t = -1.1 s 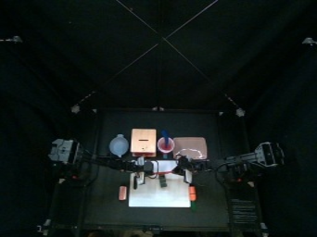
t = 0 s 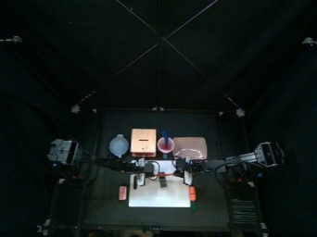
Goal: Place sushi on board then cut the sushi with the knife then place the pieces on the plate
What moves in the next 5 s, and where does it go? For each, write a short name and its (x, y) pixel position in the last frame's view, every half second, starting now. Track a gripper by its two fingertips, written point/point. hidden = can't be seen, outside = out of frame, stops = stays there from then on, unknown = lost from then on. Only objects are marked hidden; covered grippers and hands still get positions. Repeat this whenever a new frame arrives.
red knife: (164, 175) (165, 174) (165, 175) (164, 174) (164, 172) (165, 170) (165, 176) (166, 178) (165, 179) (164, 180) (164, 182)
robot's left gripper: (154, 176)/(154, 178) (155, 176)/(154, 178) (154, 176)/(154, 178) (155, 176)/(155, 178) (155, 171)/(155, 174) (155, 171)/(155, 173) (154, 177)/(154, 180) (154, 179)/(154, 182) (154, 180)/(154, 182) (154, 180)/(153, 183) (153, 182)/(153, 185)
robot's right gripper: (174, 174)/(174, 173) (175, 173)/(175, 172) (174, 174)/(175, 173) (174, 175)/(174, 174) (174, 171)/(174, 170) (174, 169)/(174, 168) (175, 174)/(175, 173) (175, 177)/(175, 176) (175, 177)/(175, 176) (174, 179)/(175, 178) (174, 183)/(174, 182)

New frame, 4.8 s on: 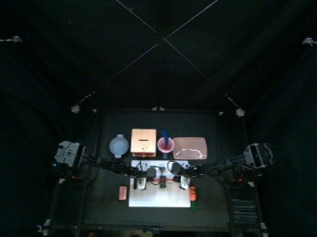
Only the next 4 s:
red knife: (164, 181) (163, 183) (164, 182) (164, 183) (164, 185) (164, 187) (164, 187) (165, 186) (166, 185)
dark green sushi piece: (162, 186) (162, 189) (162, 189) (162, 189) (162, 190) (162, 190) (162, 191) stops
robot's left gripper: (153, 181)/(153, 183) (153, 183)/(153, 186) (153, 182)/(153, 185) (152, 187)/(152, 190) (152, 188)/(152, 191) (152, 188)/(152, 191) (152, 190)/(151, 193) (152, 192)/(152, 194) (153, 182)/(151, 190)
robot's right gripper: (174, 181)/(174, 180) (174, 184)/(174, 184) (175, 181)/(175, 180) (175, 185)/(175, 184) (175, 186)/(175, 185) (175, 187)/(175, 186) (174, 192)/(174, 191) (175, 193)/(175, 192) (176, 186)/(176, 185)

